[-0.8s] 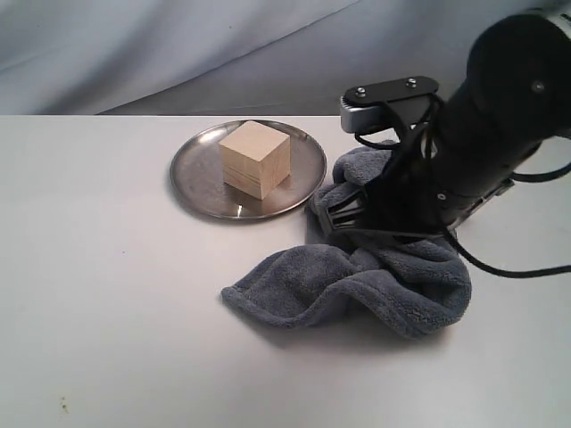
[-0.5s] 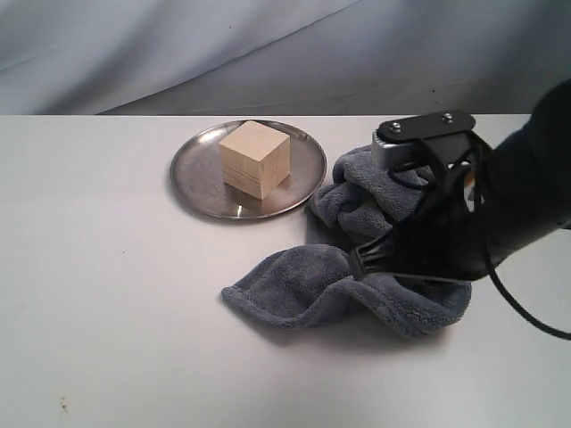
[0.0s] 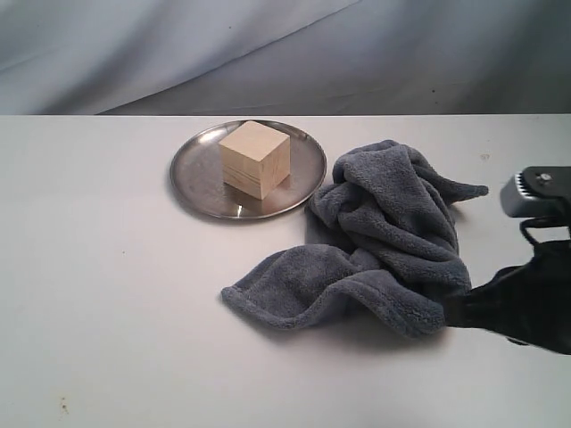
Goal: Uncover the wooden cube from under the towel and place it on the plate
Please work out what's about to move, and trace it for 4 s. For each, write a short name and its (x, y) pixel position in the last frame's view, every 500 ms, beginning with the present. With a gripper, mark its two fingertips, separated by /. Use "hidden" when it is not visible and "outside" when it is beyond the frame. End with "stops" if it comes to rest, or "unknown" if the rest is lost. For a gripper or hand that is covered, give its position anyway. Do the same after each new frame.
robot's right gripper: (469, 305)/(469, 305) outside outside outside outside stops

